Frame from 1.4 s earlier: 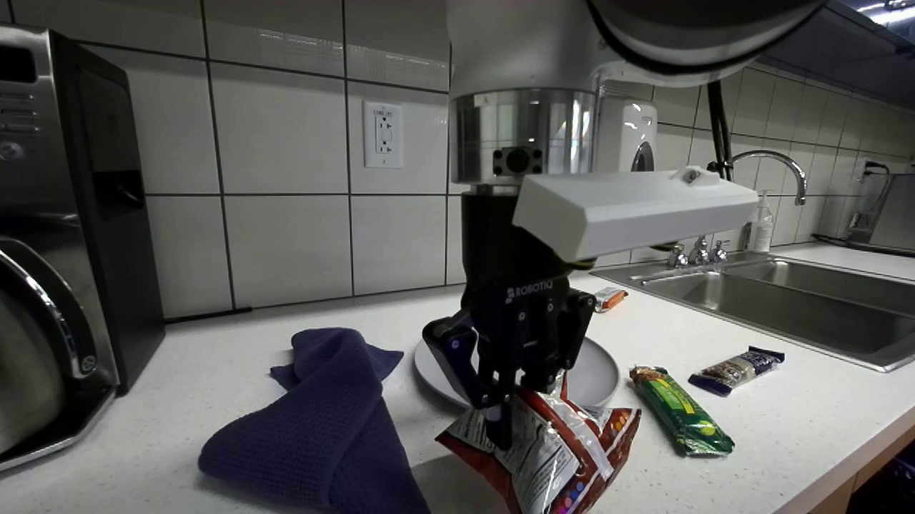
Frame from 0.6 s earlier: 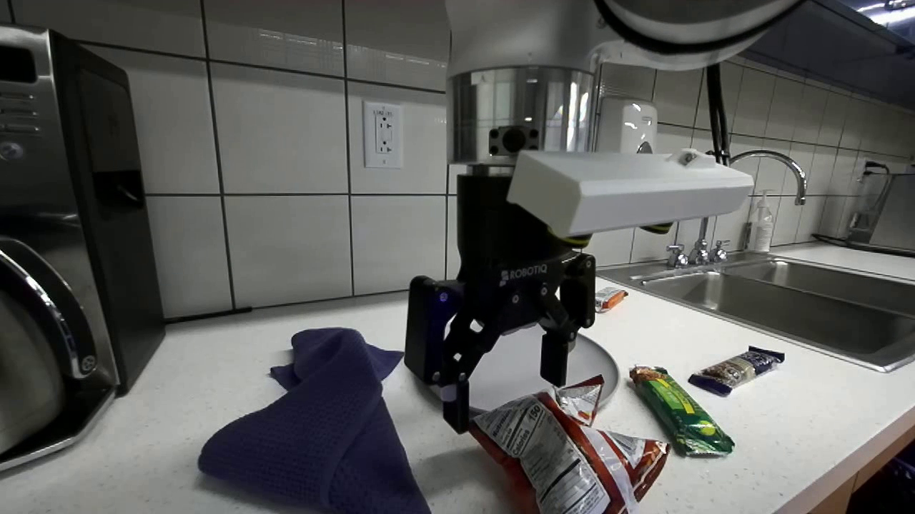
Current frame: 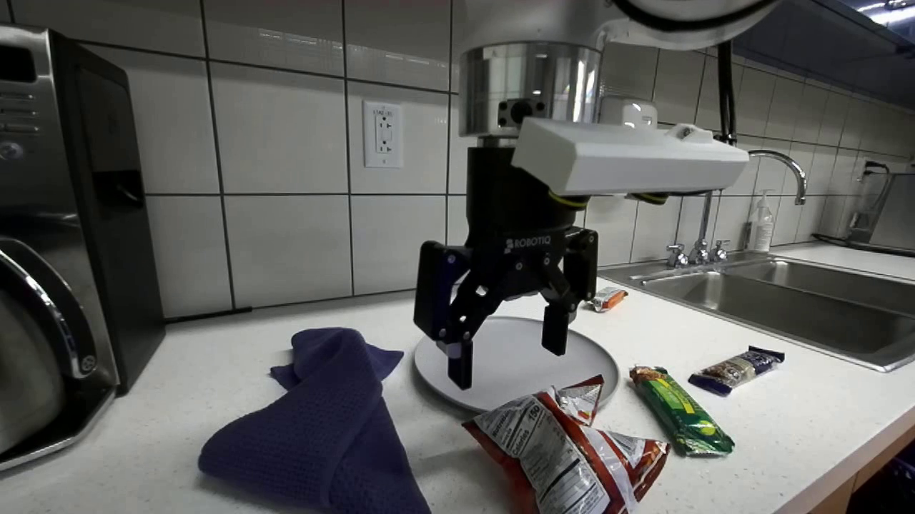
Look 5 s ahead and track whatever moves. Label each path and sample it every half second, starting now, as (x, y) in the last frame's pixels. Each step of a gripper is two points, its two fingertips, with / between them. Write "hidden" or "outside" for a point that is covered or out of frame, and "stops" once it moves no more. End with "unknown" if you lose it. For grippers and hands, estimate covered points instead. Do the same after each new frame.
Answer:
gripper: (545, 351)/(464, 383) (579, 313)/(504, 331) (636, 329)/(560, 348) (700, 351)/(618, 369) (739, 365)/(650, 378) (747, 380)/(656, 392) (759, 398)/(666, 409) (758, 403)/(666, 412) (740, 399)/(652, 407) (723, 404)/(649, 409) (697, 408)/(662, 410)

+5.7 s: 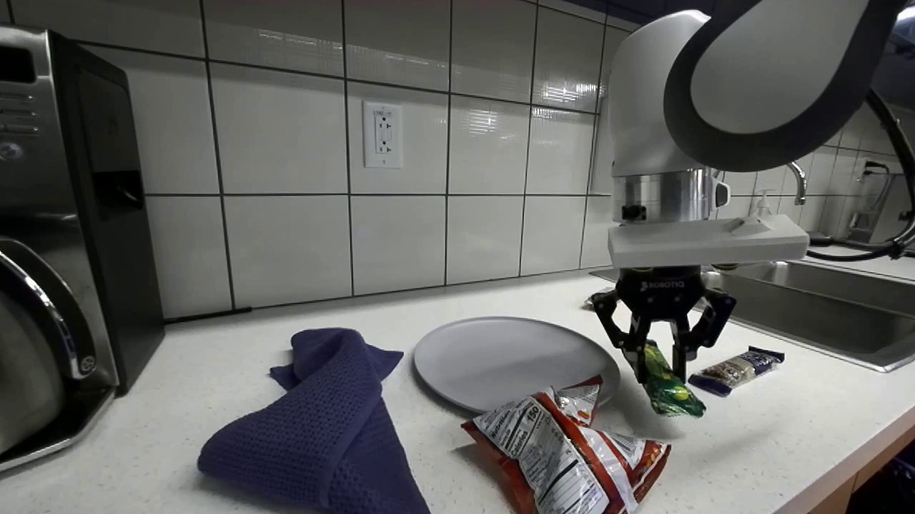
green granola bar: (661, 376) (634, 356) (596, 344) (552, 341) (507, 346) (481, 352) (476, 359) (472, 366) stops
gripper: (675, 378)/(642, 379) (651, 358)/(619, 359) (609, 342)/(578, 343) (564, 338)/(536, 341) (518, 342)/(491, 345) (484, 351)/(457, 355) (491, 344)/(439, 351) (504, 327)/(439, 335) (525, 307)/(463, 311) (568, 297)/(505, 297) (610, 297)/(544, 295)

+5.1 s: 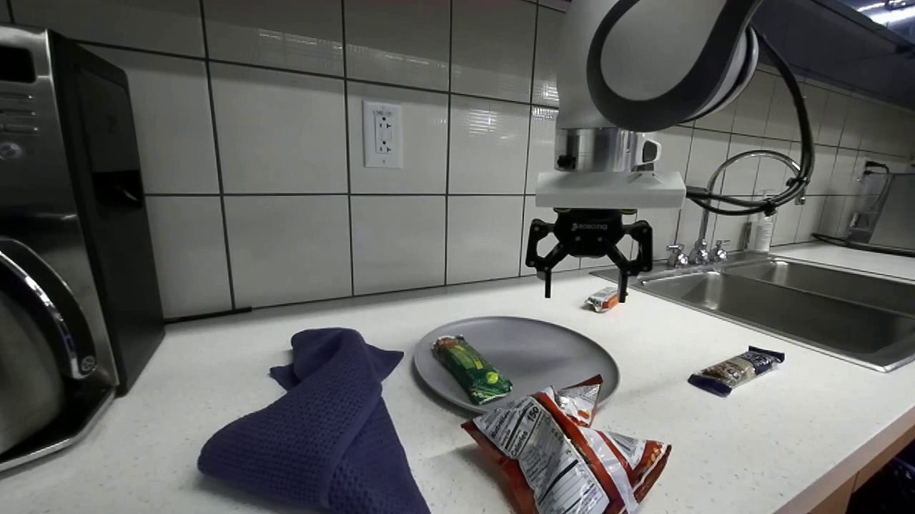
gripper: (616, 299)/(549, 296) (666, 308)/(593, 304) (718, 311)/(637, 305) (772, 317)/(682, 310) (795, 316)/(704, 308) (808, 321)/(716, 311) (814, 329)/(725, 317) (817, 343)/(730, 328) (803, 354)/(721, 339) (787, 364)/(710, 346) (776, 370)/(701, 351)

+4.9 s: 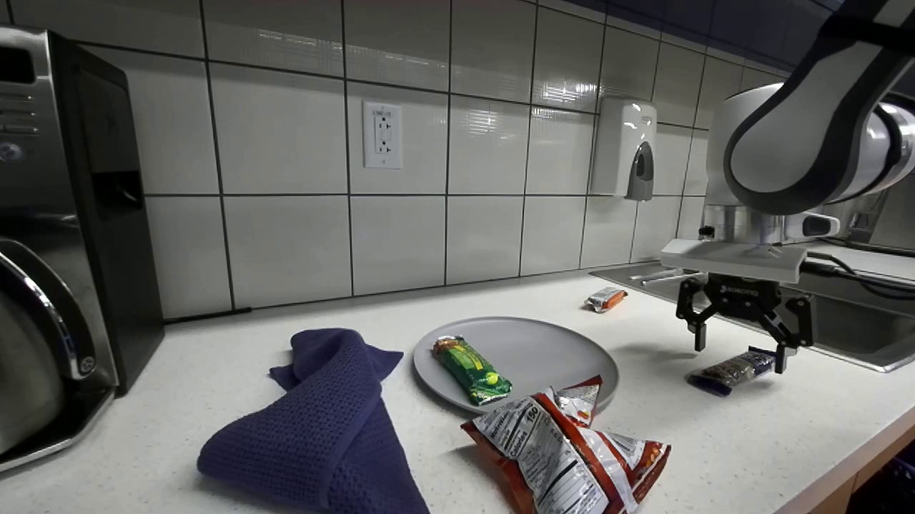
dark blue nut bar: (736, 370) (736, 370) (728, 365) (718, 361) (706, 341) (697, 326) (655, 325) (606, 328) (554, 335) (526, 341) (519, 346)
gripper: (778, 369)/(703, 351) (774, 372)/(700, 354) (751, 371)/(705, 359) (734, 365)/(709, 358) (721, 342)/(697, 337) (708, 323)/(683, 321) (665, 314)/(640, 314) (610, 318)/(587, 321) (557, 328)/(535, 333) (520, 334)/(499, 340) (519, 334)/(496, 342)

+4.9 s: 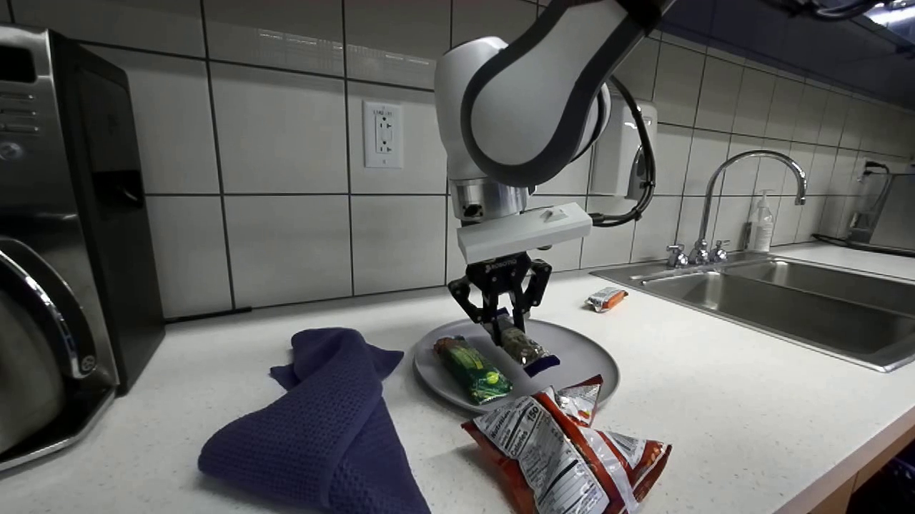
gripper: (517, 336)/(498, 342) (529, 321)/(484, 337) (545, 302)/(491, 319) (569, 288)/(516, 301) (598, 280)/(545, 290) (615, 274)/(563, 279) (625, 278)/(575, 278) (625, 287)/(577, 283) (617, 289)/(572, 281) (609, 289)/(566, 279) (609, 288)/(566, 278)

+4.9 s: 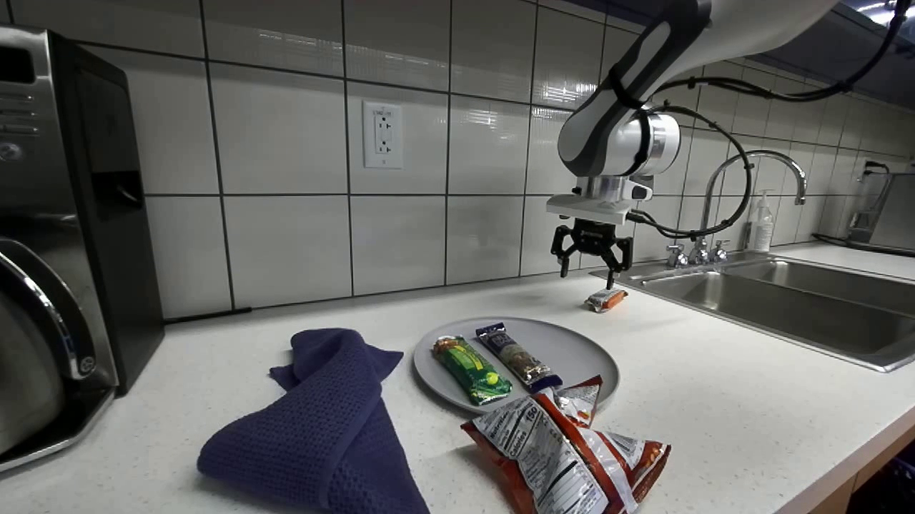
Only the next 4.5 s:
orange and white snack bar: (606, 300) (606, 300) (606, 300) (606, 300) (606, 300) (606, 300) (607, 298) (606, 296) (598, 294) (582, 297)
gripper: (609, 288)/(566, 278) (611, 291)/(568, 281) (620, 293)/(577, 283) (630, 298)/(587, 287) (634, 301)/(591, 290) (636, 306)/(594, 295) (623, 306)/(603, 301) (619, 300)/(601, 295) (611, 299)/(592, 295) (596, 299)/(576, 297)

